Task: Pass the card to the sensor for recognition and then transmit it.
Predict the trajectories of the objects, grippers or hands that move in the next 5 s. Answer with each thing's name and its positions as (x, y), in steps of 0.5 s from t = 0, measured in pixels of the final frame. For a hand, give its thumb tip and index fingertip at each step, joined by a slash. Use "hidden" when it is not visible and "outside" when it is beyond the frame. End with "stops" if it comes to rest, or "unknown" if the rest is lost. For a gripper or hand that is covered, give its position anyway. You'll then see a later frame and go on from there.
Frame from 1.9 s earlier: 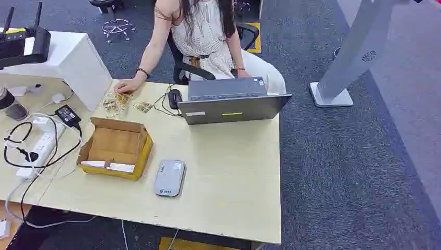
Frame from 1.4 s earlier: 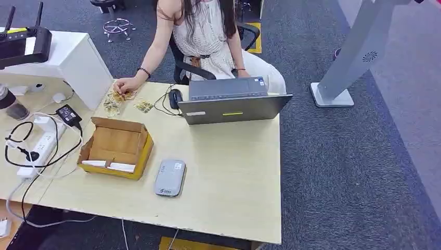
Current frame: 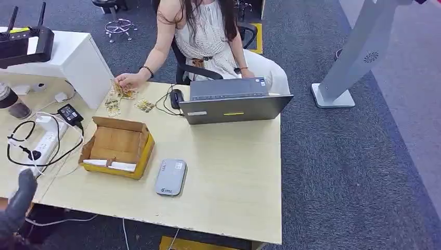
gold patterned card: (118, 88) (108, 95) (97, 101) (92, 105) (96, 103) (99, 105) (116, 115) (148, 135) (162, 154) (158, 161) (136, 134)
five-fingered robot hand: (27, 172)/(0, 181) (51, 153)/(28, 138) (76, 133)/(55, 94) (91, 119)/(76, 75) (93, 113)/(87, 91) (94, 110)/(93, 99) (113, 120)/(115, 109) (147, 140)/(149, 129) (161, 158)/(164, 147) (158, 165)/(160, 154) (136, 139)/(137, 127)
human hand on the left: (120, 85)/(116, 84) (107, 88)/(103, 88) (93, 92)/(90, 93) (88, 95)/(86, 98) (93, 98)/(95, 103) (142, 91)/(140, 100) (177, 91)/(172, 99) (179, 93)/(174, 100) stops
human hand on the right: (244, 80)/(250, 84) (244, 80)/(250, 83) (244, 79)/(251, 83) (245, 79)/(251, 83) (245, 79)/(251, 83) (243, 80)/(249, 84) (238, 81)/(243, 85) (237, 82)/(241, 86) (239, 81)/(244, 85) stops

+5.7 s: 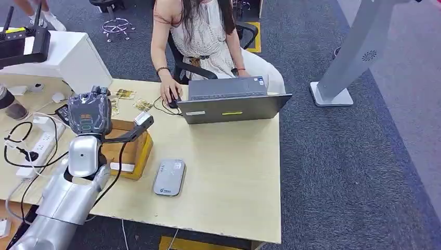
gold patterned card: (105, 97) (104, 94) (103, 92) (112, 90) (140, 92) (138, 101) (138, 105) stops
five-fingered robot hand: (105, 102)/(105, 90) (102, 100)/(103, 87) (101, 97)/(101, 84) (104, 98)/(102, 80) (114, 109)/(104, 67) (127, 125)/(115, 83) (133, 135)/(121, 94) (139, 149)/(128, 109) (144, 161)/(135, 123) stops
human hand on the left: (181, 93)/(176, 99) (155, 83)/(154, 97) (130, 77)/(132, 94) (115, 86)/(116, 93) (142, 88)/(136, 91) (167, 91)/(162, 97) (180, 91)/(171, 101) (182, 91)/(173, 102) (181, 92)/(174, 101) (170, 96)/(160, 104) (142, 112)/(130, 120)

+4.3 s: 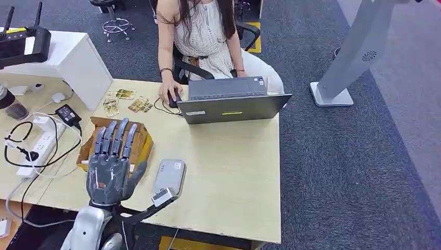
gold patterned card: (138, 105) (139, 105) hidden hidden hidden hidden hidden hidden hidden (113, 169) (113, 169)
five-fingered robot hand: (145, 163)/(135, 124) (145, 163)/(135, 125) (144, 166)/(136, 126) (144, 168)/(137, 127) (143, 169)/(137, 128) (142, 174)/(136, 132) (138, 183)/(133, 143) (133, 188)/(128, 148) (129, 185)/(123, 146) (125, 181)/(117, 141) (117, 177)/(107, 139)
human hand on the left: (182, 93)/(174, 101) (151, 101)/(138, 108) (129, 129)/(118, 138) (114, 150)/(105, 158) (120, 122)/(113, 130) (143, 79)/(136, 87) (154, 88)/(146, 95) stops
human hand on the right: (238, 82)/(243, 86) (238, 82)/(243, 86) (236, 83)/(241, 87) (235, 84)/(239, 88) (235, 84)/(239, 88) (234, 83)/(238, 87) (229, 81)/(231, 86) (223, 80)/(225, 86) outside outside outside

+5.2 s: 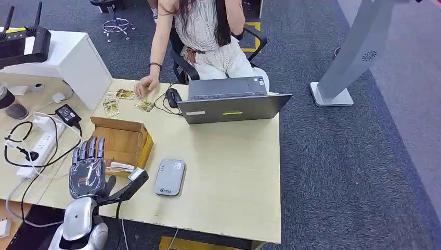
gold patterned card: (113, 169) (113, 169) (113, 169) (113, 169) (113, 169) (113, 169) (113, 169) (116, 164) (116, 165) (105, 143) (94, 121)
five-fingered robot hand: (113, 177)/(103, 139) (110, 179)/(99, 142) (106, 182)/(96, 144) (109, 177)/(100, 140) (112, 175)/(103, 138) (114, 175)/(104, 138) (114, 173)/(107, 144) (112, 168)/(112, 157) (112, 169)/(112, 158) (100, 147)/(100, 135) (88, 125)/(87, 112)
human hand on the left: (150, 89)/(143, 95) (153, 90)/(143, 97) (156, 91)/(143, 99) (159, 91)/(146, 102) (160, 92)/(146, 102) (159, 92)/(146, 102) (160, 92)/(146, 102) (160, 92)/(146, 102) (160, 92)/(145, 102) (133, 92)/(124, 104) (107, 93)/(103, 106)
human hand on the right: outside outside (229, 76)/(235, 82) (228, 78)/(232, 83) (227, 79)/(232, 84) (227, 79)/(233, 84) (228, 79)/(234, 84) (228, 79)/(234, 84) (228, 79)/(234, 84) (231, 78)/(239, 82) (234, 78)/(245, 80)

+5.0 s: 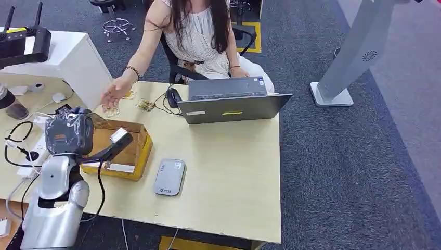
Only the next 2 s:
gold patterned card: (94, 121) (76, 59) (77, 59) (135, 93) (147, 103)
five-fingered robot hand: (88, 125)/(87, 112) (70, 64)/(65, 47) (74, 67)/(70, 49) (84, 81)/(64, 35) (77, 129)/(32, 87)
human hand on the left: (107, 93)/(103, 106) (90, 61)/(81, 75) (89, 61)/(83, 70) (136, 87)/(130, 87) (171, 91)/(164, 97)

